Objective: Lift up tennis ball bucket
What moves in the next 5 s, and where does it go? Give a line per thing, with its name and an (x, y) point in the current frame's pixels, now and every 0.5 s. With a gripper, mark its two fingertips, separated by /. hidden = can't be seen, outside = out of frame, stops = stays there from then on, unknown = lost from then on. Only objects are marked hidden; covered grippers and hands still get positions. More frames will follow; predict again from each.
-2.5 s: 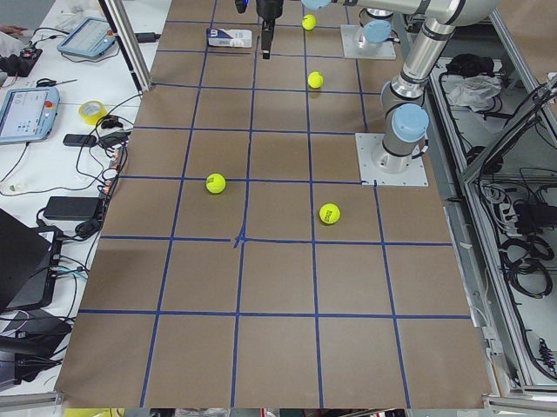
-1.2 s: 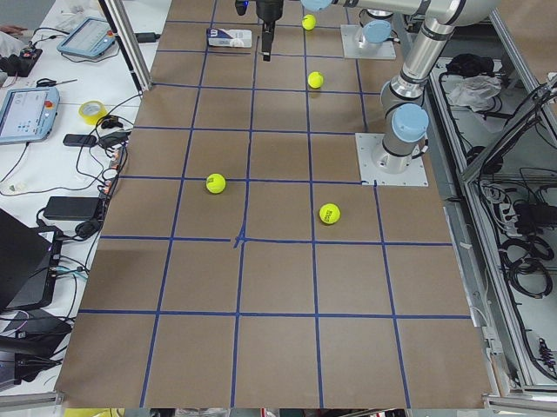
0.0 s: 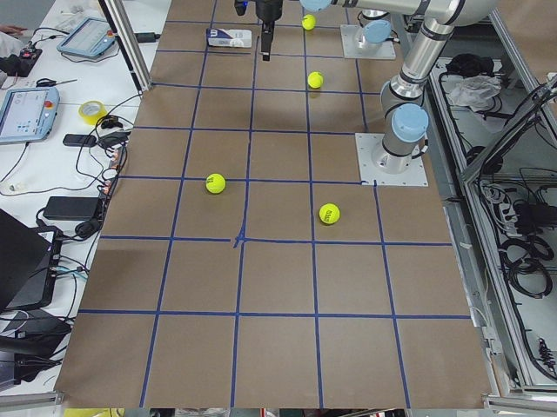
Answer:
white and blue tennis ball can: (230, 38) (230, 38) (230, 38) (230, 38) (229, 38) (227, 36) (225, 35) (223, 35) (221, 35) (219, 40) (217, 52)
robot's right gripper: (237, 1)/outside (232, 24)/(234, 13) (229, 40)/(231, 29) (230, 46)/(231, 35) (230, 46)/(232, 37) (229, 43)/(230, 34) (225, 43)/(226, 33) (225, 43)/(225, 33) (222, 41)/(223, 31) (220, 48)/(218, 39) (221, 61)/(214, 53)

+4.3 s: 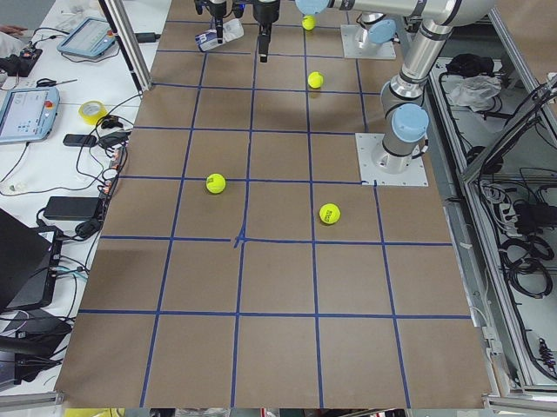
white and blue tennis ball can: (219, 36) (217, 47) (217, 63) (220, 81) (222, 94) (223, 99) (224, 102) (225, 103) (234, 103) stops
robot's right gripper: (221, 44)/(220, 34) (220, 56)/(215, 47) (223, 73)/(213, 65) (229, 92)/(215, 85) (232, 96)/(215, 92) (234, 101)/(217, 99) (234, 105)/(216, 102) (235, 106)/(217, 104) (242, 94)/(222, 93) (237, 55)/(217, 52) (238, 12)/(219, 6)

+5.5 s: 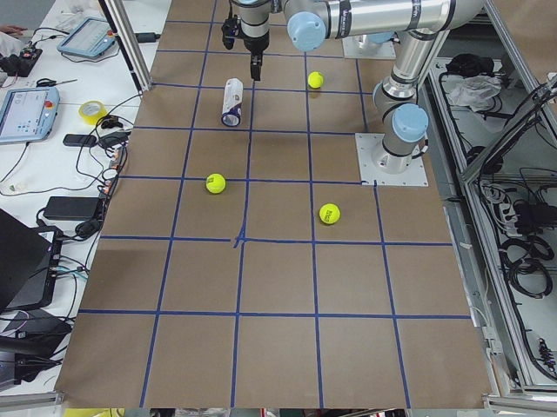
robot's left gripper: (258, 80)/(260, 58) (251, 92)/(253, 70) (245, 102)/(247, 80) (239, 110)/(241, 89) (236, 111)/(238, 89) (234, 115)/(235, 93) (234, 117)/(235, 95) stops

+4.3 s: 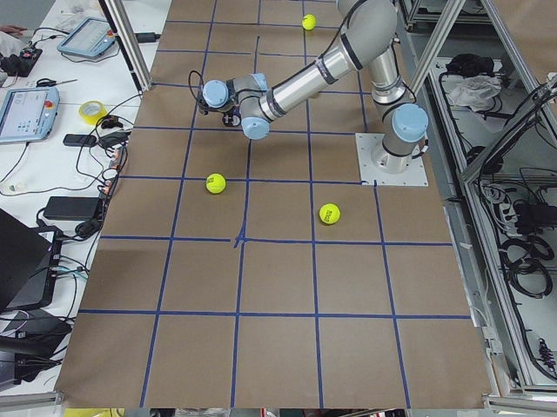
white and blue tennis ball can: (232, 102) (232, 102) (232, 102) (226, 100) (220, 98) (216, 96) (216, 94) (216, 94) (214, 96) stops
robot's left gripper: (232, 120)/(231, 98) (232, 120)/(231, 99) (231, 113)/(231, 100) (228, 106)/(228, 102) (217, 93)/(217, 91) (213, 82)/(213, 82) (215, 76)/(215, 76) (218, 74)/(218, 74) (217, 76)/(221, 70) (217, 71)/(226, 58) (225, 57)/(234, 43)

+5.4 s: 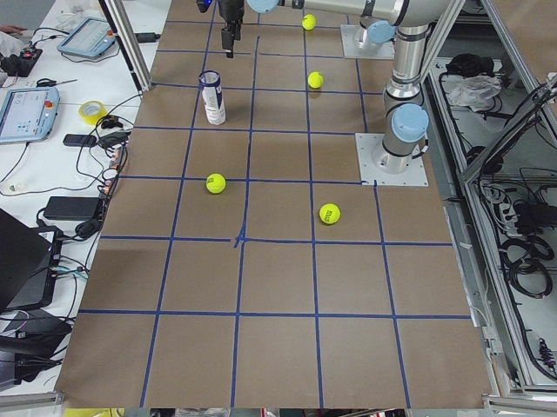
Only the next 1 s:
robot's left gripper: (231, 58)/(237, 42) (251, 65)/(252, 48) (266, 72)/(265, 54)

